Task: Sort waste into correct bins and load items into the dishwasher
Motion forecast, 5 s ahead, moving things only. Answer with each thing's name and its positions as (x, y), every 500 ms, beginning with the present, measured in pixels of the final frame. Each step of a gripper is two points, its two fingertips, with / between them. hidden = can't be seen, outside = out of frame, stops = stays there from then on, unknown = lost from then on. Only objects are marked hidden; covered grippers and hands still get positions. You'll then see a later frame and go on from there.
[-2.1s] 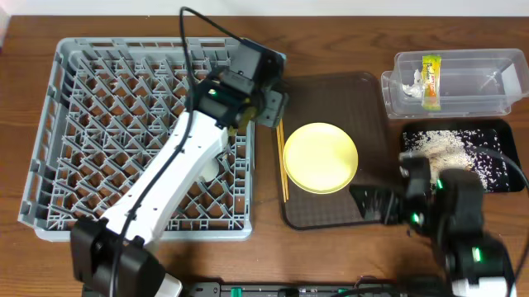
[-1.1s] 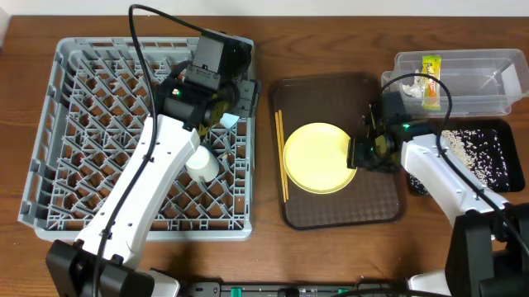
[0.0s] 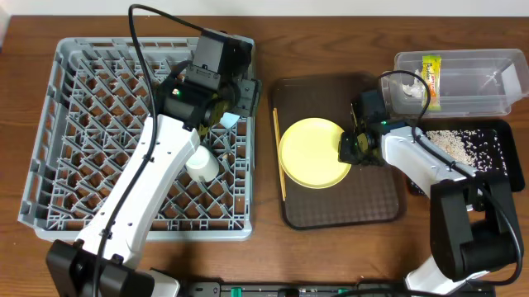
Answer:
yellow plate: (315, 153) (321, 152) (332, 138) (322, 111) (297, 90) (290, 89) (284, 92) (277, 92) (273, 87) (226, 69) hidden
robot's left gripper: (226, 82)/(255, 91) (226, 82)/(255, 91) (230, 83)/(262, 93) (236, 74)/(270, 85) (221, 65)/(245, 73) (247, 77)/(270, 92) (253, 81)/(266, 89) (256, 83)/(259, 85) (250, 78)/(253, 79) (196, 61)/(201, 61) (178, 52)/(183, 53)
robot's right gripper: (350, 155)/(350, 155) (358, 163)/(358, 163) (376, 138)/(376, 138) (363, 115)/(363, 115) (335, 92)/(335, 92) (329, 91)/(329, 91) (320, 94)/(320, 94) (318, 94)/(320, 94) (303, 95)/(332, 94) (321, 112)/(356, 110) (332, 131)/(371, 129)

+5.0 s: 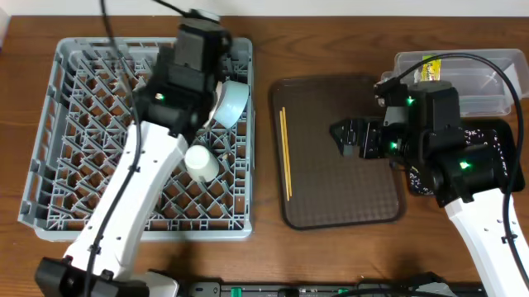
yellow plate: hidden (183, 65) (189, 70) hidden hidden (189, 97) stops
robot's left gripper: (179, 52)/(183, 53) (165, 59)/(169, 61) (163, 65)/(167, 66) (161, 67)/(184, 75) (148, 54)/(180, 61) (171, 68)/(206, 74) (251, 96)/(279, 109) (268, 120)/(294, 128) (279, 134)/(303, 139) (283, 140)/(301, 143) (282, 140)/(299, 144)
robot's right gripper: (332, 130)/(370, 128) (341, 143)/(381, 139) (348, 153)/(389, 148) (348, 154)/(390, 149) (348, 156)/(390, 151) (360, 164)/(405, 162) (381, 170)/(431, 168) (390, 177)/(441, 180) (404, 194)/(457, 195) (406, 198)/(459, 198) (406, 200)/(459, 200)

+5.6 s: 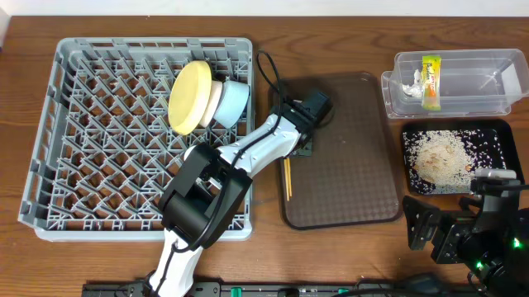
wooden chopstick: (288, 152) (291, 152) (292, 151) (293, 151) (296, 148) (304, 144) stops
wooden chopstick: (284, 156) (287, 156) (288, 156) (288, 155) (290, 153) (293, 148) stops
robot's left gripper: (283, 143)/(295, 146) (288, 145)/(294, 146) (290, 145)/(293, 145) (290, 144)/(293, 145) (293, 138)/(296, 139) (295, 133)/(299, 133) (296, 130)/(306, 132) (298, 128)/(317, 131) (299, 136)/(316, 140) (298, 138)/(309, 141) (303, 138)/(304, 138)

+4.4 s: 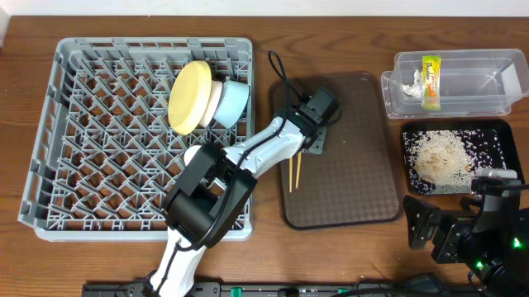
wooden chopstick: (301, 144) (303, 144) (303, 144) (280, 137) (251, 127) (228, 122) (228, 134) (227, 145) (241, 162) (240, 165) (220, 156)
robot's left gripper: (298, 137)/(312, 141) (302, 138)/(305, 139) (303, 138)/(304, 138) (307, 123)/(308, 123) (258, 103)/(259, 103) (227, 114)/(228, 114) (223, 131)/(224, 131) (224, 139)/(225, 139) (243, 149)/(244, 149) (240, 153)/(241, 154) (236, 150)/(237, 150)

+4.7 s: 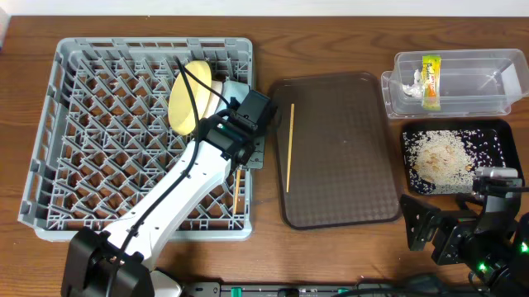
wooden chopstick: (239, 166) (207, 150) (173, 147) (139, 147) (146, 155) (150, 162) hidden (145, 165) stops
robot's left gripper: (240, 152)/(241, 152) (212, 138)/(213, 138) (143, 123)/(144, 123) (142, 132)/(143, 132) (132, 129)/(160, 136) (139, 118)/(171, 124) (235, 107)/(263, 124) (269, 129)/(293, 141) (272, 131)/(295, 140) (280, 142)/(300, 149) (287, 146)/(299, 150)
robot's right gripper: (403, 198)/(455, 196) (403, 199)/(455, 197) (403, 201)/(455, 198) (403, 202)/(455, 197) (402, 203)/(455, 197) (407, 202)/(461, 196) (411, 203)/(465, 196) (411, 204)/(465, 197) stops

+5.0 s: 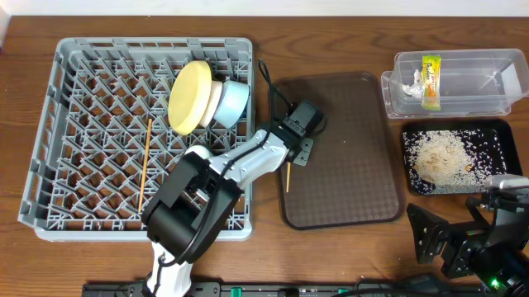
wooden chopstick: (290, 148) (294, 147) (297, 143) (251, 118) (161, 112) (141, 132) (148, 137) (149, 136) (148, 142) (147, 148) (147, 149)
robot's left gripper: (287, 146)/(299, 150) (294, 145)/(295, 146) (295, 146)/(296, 146) (272, 112)/(273, 112) (136, 112)/(138, 112) (139, 126)/(141, 126) (148, 132)/(149, 132) (136, 129)/(155, 132) (125, 123)/(156, 124) (109, 121)/(158, 125) (111, 131)/(162, 136)
robot's right gripper: (410, 207)/(465, 200) (410, 207)/(465, 200) (410, 207)/(465, 200) (411, 207)/(466, 201) (411, 208)/(466, 202) (411, 211)/(466, 203) (412, 210)/(467, 203) (412, 210)/(467, 203) (411, 214)/(467, 208) (412, 219)/(467, 213) (412, 219)/(467, 213)

